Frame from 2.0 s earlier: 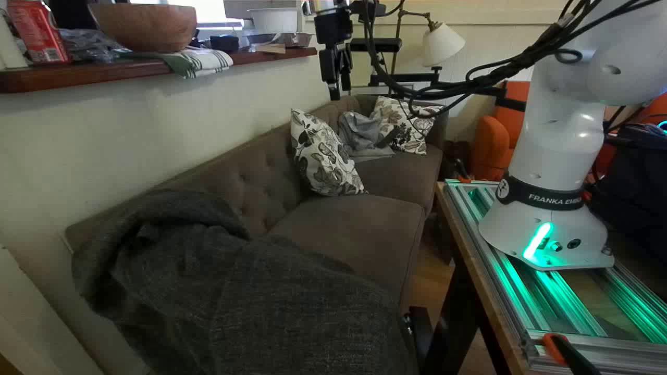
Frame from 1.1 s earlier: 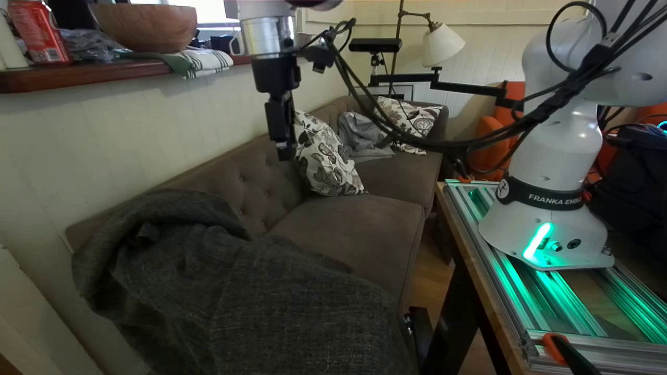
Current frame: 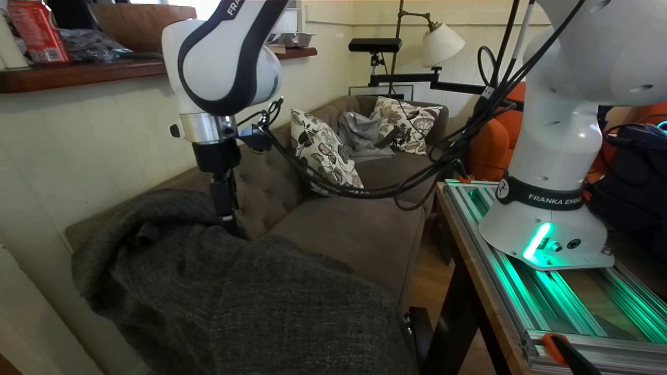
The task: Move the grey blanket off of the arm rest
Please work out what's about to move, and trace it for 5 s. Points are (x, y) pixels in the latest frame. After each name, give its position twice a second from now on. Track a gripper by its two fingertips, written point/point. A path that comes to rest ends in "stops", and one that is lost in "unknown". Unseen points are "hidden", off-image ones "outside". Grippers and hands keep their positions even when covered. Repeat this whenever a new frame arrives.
dark grey blanket: (236, 295) (236, 295) (236, 295) (236, 294) (231, 289) (215, 259) (227, 240) (231, 239) (254, 242) (271, 245) (277, 251)
gripper: (235, 209)/(233, 229) (225, 219)/(221, 240) (226, 237)/(225, 250) (218, 240)/(217, 242) (176, 176)/(175, 176) (153, 51)/(152, 51) (180, 10)/(179, 11) (193, 14)/(193, 14) (256, 12)/(256, 13) (295, 13)/(295, 13) (295, 21)/(295, 21)

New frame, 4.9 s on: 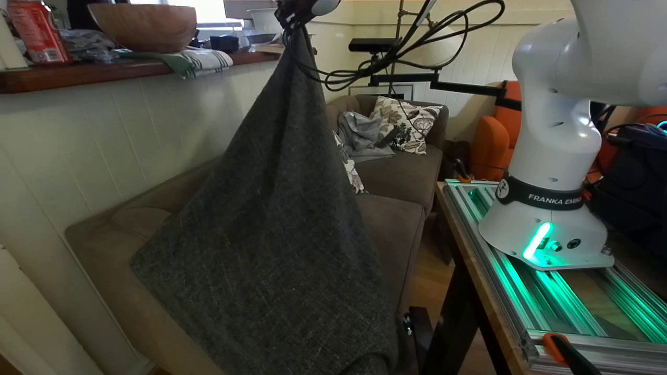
dark grey blanket: (276, 248) (279, 269) (278, 282) (276, 290) stops
gripper: (300, 15)/(299, 16) (277, 74)/(277, 75) (277, 127)/(276, 127) (263, 134)/(258, 144) (241, 154)/(237, 172) (245, 210)/(255, 233) (242, 205)/(252, 228) (242, 237)/(263, 259) (247, 260)/(274, 276) (252, 270)/(263, 276) (233, 209)/(233, 209)

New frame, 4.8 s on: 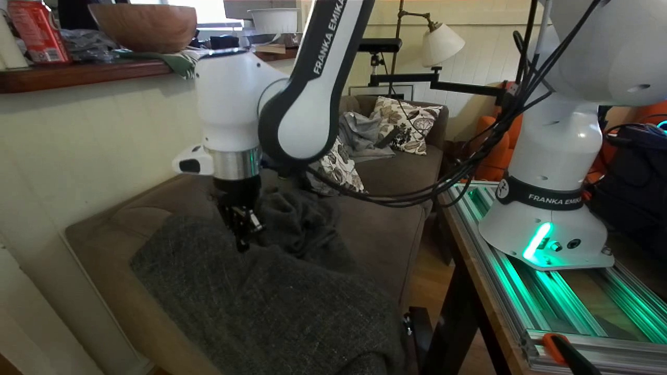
dark grey blanket: (276, 290) (276, 290) (276, 290) (276, 290) (276, 290) (276, 290) (276, 288) (281, 281) (281, 275) (277, 232) (283, 209)
gripper: (243, 248)/(243, 249) (235, 207)/(237, 209) (243, 228)/(264, 240) (245, 242)/(279, 258) (248, 272)/(277, 284) (252, 284)/(262, 288) (253, 275)/(254, 275) (243, 186)/(244, 187) (245, 181)/(246, 182) (256, 116)/(256, 117) (276, 75)/(276, 76)

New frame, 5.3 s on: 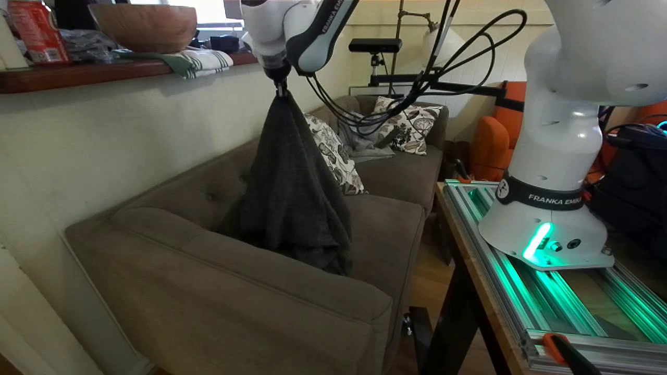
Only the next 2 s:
dark grey blanket: (291, 204) (291, 223) (290, 233) stops
gripper: (284, 96)/(284, 96) (277, 159)/(277, 160) (266, 163)/(267, 171) (282, 123)/(283, 135) (304, 111)/(299, 122)

